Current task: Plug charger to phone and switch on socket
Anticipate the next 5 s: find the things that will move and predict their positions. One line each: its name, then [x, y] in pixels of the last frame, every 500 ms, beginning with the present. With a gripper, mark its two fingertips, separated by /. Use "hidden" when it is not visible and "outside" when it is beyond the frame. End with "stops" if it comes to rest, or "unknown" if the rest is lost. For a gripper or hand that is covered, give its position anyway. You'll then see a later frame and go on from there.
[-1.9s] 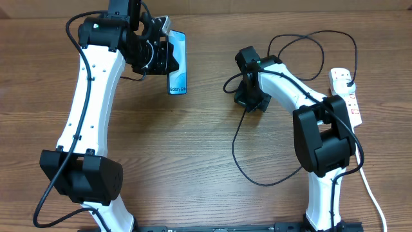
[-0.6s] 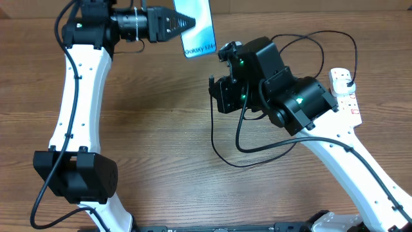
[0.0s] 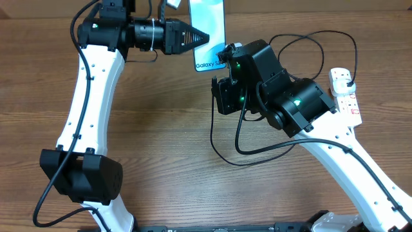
Galaxy S24+ smartphone: [208, 34] [210, 35] [196, 38] [170, 45] [154, 47] [137, 50] stops
black charger cable plug: [214, 83] [208, 87] [198, 91] stops
robot's left gripper: [207, 37]/[207, 37] [209, 38]/[209, 38] [196, 45]/[197, 45] [166, 48]/[167, 47] [139, 53]/[139, 53] stops
robot's right gripper: [215, 91]/[215, 91] [215, 92]/[215, 92] [211, 96]/[228, 93] [202, 79]/[229, 78] [190, 71]/[219, 71] [191, 95]/[212, 94] [194, 89]/[212, 89] [193, 93]/[209, 91] [196, 95]/[203, 94] [200, 94]/[202, 94] [202, 94]/[202, 94]

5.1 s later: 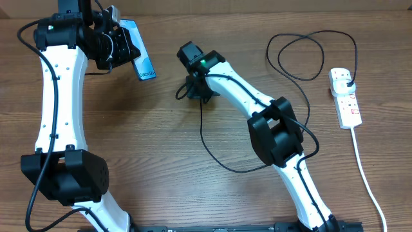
Galaxy S24+ smartphone: [137, 50] [154, 15] [163, 2] [159, 11] [148, 22] [139, 30] [139, 32] stops
black charger cable plug: [200, 91] [198, 66] [198, 63] [185, 82] [180, 91] [185, 88] [185, 88] [185, 88] [185, 88] [201, 90] [218, 92]
robot's left gripper: [138, 54]/[139, 54] [156, 10]/[157, 10] outside [158, 10]/[159, 10] [148, 25]/[148, 25] [140, 36]/[141, 35] stops
robot's right gripper: [202, 93]/[202, 93] [205, 62]/[205, 62] [199, 62]/[199, 62] [192, 112]/[192, 112] [200, 139]/[206, 137] [179, 131]/[201, 131] [184, 148]/[203, 143] [193, 157]/[205, 154] [202, 163]/[211, 160] [212, 168]/[212, 168] [243, 185]/[243, 185]

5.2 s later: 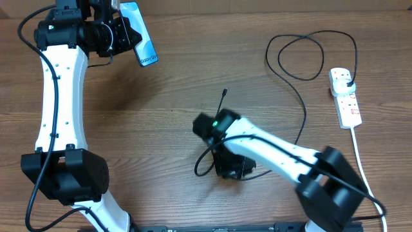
Galaxy S24+ smartphone: [138, 34] [138, 34] [138, 34] [138, 34] [138, 34] [138, 34] [138, 34] [138, 34] [138, 34] [140, 31] [151, 13]
black charger cable plug: [225, 93] [225, 93] [225, 93] [225, 93] [225, 93] [225, 93] [225, 93] [225, 93] [225, 93] [221, 91] [206, 83]
robot's left gripper: [139, 38]/[140, 38] [139, 38]/[140, 38] [139, 38]/[140, 38] [139, 38]/[140, 38] [139, 39]/[140, 39] [139, 39]/[140, 39] [139, 39]/[140, 39] [139, 39]/[140, 39] [139, 39]/[140, 39] [139, 39]/[140, 39] [150, 14]/[150, 14]
robot's right gripper: [231, 175]/[245, 172] [231, 103]/[260, 109] [213, 84]/[238, 90] [216, 93]/[238, 99] [221, 87]/[234, 91] [221, 94]/[232, 97] [222, 96]/[228, 98] [223, 96]/[227, 97] [225, 96]/[225, 96] [222, 96]/[222, 96] [209, 88]/[209, 88]

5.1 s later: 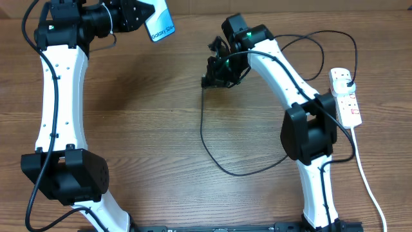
Galaxy S24+ smartphone: [152, 10] [164, 5] [157, 12] [156, 14] [156, 15] [156, 15] [156, 15] [156, 15] [156, 15] [157, 14] [163, 4]
black charger cable plug: [203, 82] [205, 88] [205, 89] [205, 89] [205, 89] [205, 89] [207, 89] [207, 89] [207, 89] [206, 86] [197, 71]
robot's left gripper: [152, 9]/[152, 9] outside [156, 10]/[156, 10] [154, 13]/[155, 13] [155, 15]/[155, 15] [155, 15]/[155, 15] [155, 15]/[155, 15] [155, 15]/[155, 15] [155, 15]/[155, 15] [155, 15]/[155, 15] outside
robot's right gripper: [205, 86]/[205, 86] [194, 73]/[194, 73] [210, 66]/[230, 71] [206, 82]/[221, 84] [203, 88]/[214, 89] [206, 88]/[214, 89] [207, 89]/[211, 89] [207, 90]/[211, 90] [208, 91]/[209, 91] [209, 90]/[209, 90] [197, 69]/[197, 69]

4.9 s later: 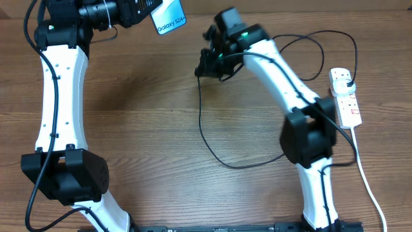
black charger cable plug: [198, 72] [191, 68] [191, 57] [187, 50] [181, 47] [178, 45] [179, 44] [179, 43] [180, 43] [184, 41] [184, 41]
robot's right gripper: [198, 72]/[198, 72] [192, 71]/[192, 71] [194, 60]/[194, 60] [189, 51]/[189, 51] [186, 48]/[186, 48] [181, 51]/[181, 51] [181, 49]/[181, 49] [182, 50]/[182, 50] [183, 49]/[183, 49] [186, 48]/[186, 48] [186, 48]/[186, 48]

